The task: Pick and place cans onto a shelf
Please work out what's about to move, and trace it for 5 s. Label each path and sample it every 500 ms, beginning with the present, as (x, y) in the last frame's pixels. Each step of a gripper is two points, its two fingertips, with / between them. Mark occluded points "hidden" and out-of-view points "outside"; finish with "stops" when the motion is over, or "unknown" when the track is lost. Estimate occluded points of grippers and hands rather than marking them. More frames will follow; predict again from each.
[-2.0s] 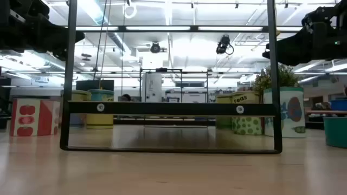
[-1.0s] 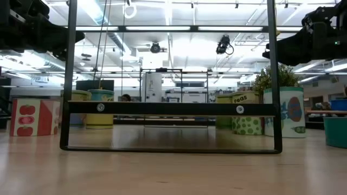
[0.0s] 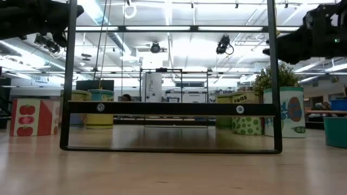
yellow and blue peas can: (247, 111) (247, 111) (247, 111) (247, 111) (247, 111) (247, 111) (248, 111) (247, 104) (246, 96) (232, 91) (209, 89)
robot's left gripper: (84, 10)/(83, 9) (85, 12)/(85, 11) outside (82, 5)/(82, 4) (86, 17)/(85, 11) (87, 16)/(84, 8) stops
robot's right gripper: (265, 39)/(263, 49) (262, 38)/(266, 52) (250, 31)/(256, 43) (238, 50)/(243, 58) (237, 73)/(240, 74) (233, 81)/(238, 82) (239, 95)/(246, 93) (247, 102)/(254, 101) (251, 95)/(257, 95) (224, 59)/(229, 67) (201, 68)/(204, 73)

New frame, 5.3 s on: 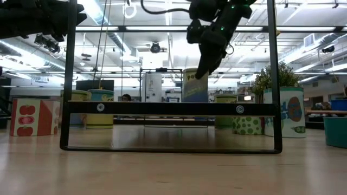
yellow and blue peas can: (195, 88) (195, 90) (196, 91) (195, 92) (193, 93) stops
robot's right gripper: (198, 79)/(199, 82) (205, 79)/(203, 80) (210, 85)/(212, 78) (213, 84)/(213, 80) (208, 93)/(210, 82) (205, 85)/(206, 74) (182, 71)/(185, 67) (179, 75)/(187, 74) (183, 83)/(190, 82) (192, 85)/(187, 82) (197, 68)/(191, 64)

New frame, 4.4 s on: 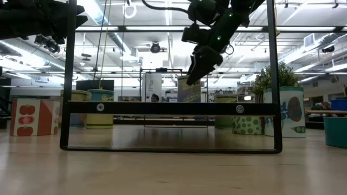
robot's right gripper: (189, 84)/(186, 82) (196, 67)/(189, 64) (204, 81)/(201, 69) (193, 72)/(192, 63) (194, 85)/(195, 75) (199, 84)/(198, 70) (198, 86)/(199, 73) (200, 86)/(199, 72) (216, 74)/(217, 68) (224, 90)/(227, 88) (234, 98)/(238, 95)

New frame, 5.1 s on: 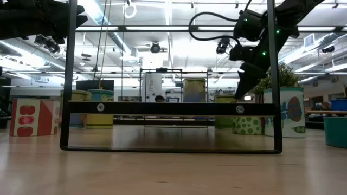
green can: (226, 112) (226, 112) (225, 112) (225, 112) (225, 97) (226, 77) (195, 68) (163, 68) (157, 86) (158, 86) (160, 88)
robot's right gripper: (236, 99)/(240, 97) (230, 106)/(234, 103) (224, 100)/(229, 99) (218, 108)/(224, 106) (217, 102)/(223, 101) (221, 71)/(223, 74) (192, 49)/(192, 56) (151, 65)/(152, 69) (149, 79)/(150, 81) (152, 78)/(153, 78) (156, 81)/(157, 72)

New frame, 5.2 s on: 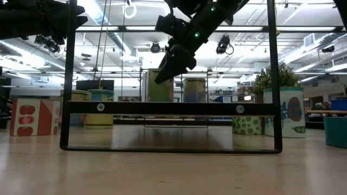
green can: (160, 88) (161, 89) (162, 90) (165, 92) stops
robot's left gripper: (87, 18)/(84, 9) (87, 18)/(84, 9) (87, 18)/(84, 9) (87, 18)/(84, 9) (87, 18)/(84, 9) (87, 18)/(84, 9) (88, 19)/(84, 10) (88, 18)/(84, 10) (87, 18)/(84, 9) (88, 27)/(88, 17) (96, 34)/(101, 26)
robot's right gripper: (157, 82)/(157, 73) (157, 82)/(158, 76) (157, 78)/(159, 69) (161, 82)/(163, 72) (157, 78)/(162, 68) (155, 74)/(160, 63) (160, 60)/(164, 52) (198, 56)/(199, 57) (226, 85)/(225, 87) (225, 81)/(226, 81) (218, 30)/(220, 31)

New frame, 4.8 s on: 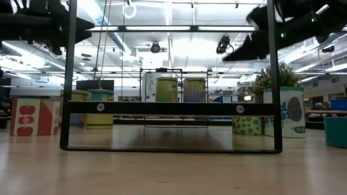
yellow can with blue label: (76, 109) (76, 109) (76, 109) (76, 109) (76, 109) (72, 111) (68, 113) (65, 115) (67, 115) stops
robot's left gripper: (92, 34)/(95, 25) (103, 50)/(109, 46) (103, 72)/(112, 68) (96, 88)/(99, 88) (89, 85)/(86, 86) (90, 91)/(86, 94) (96, 97)/(92, 102) (90, 85)/(87, 88) (67, 94)/(66, 99) (70, 92)/(74, 97) (67, 105)/(69, 108)
robot's right gripper: (221, 58)/(224, 58) (216, 35)/(214, 38) (215, 42)/(215, 42) (215, 40)/(214, 42) (215, 39)/(214, 43) (216, 38)/(214, 42) (216, 38)/(214, 42) (216, 38)/(214, 43) (216, 37)/(214, 42) (216, 34)/(214, 39) (216, 33)/(213, 39)

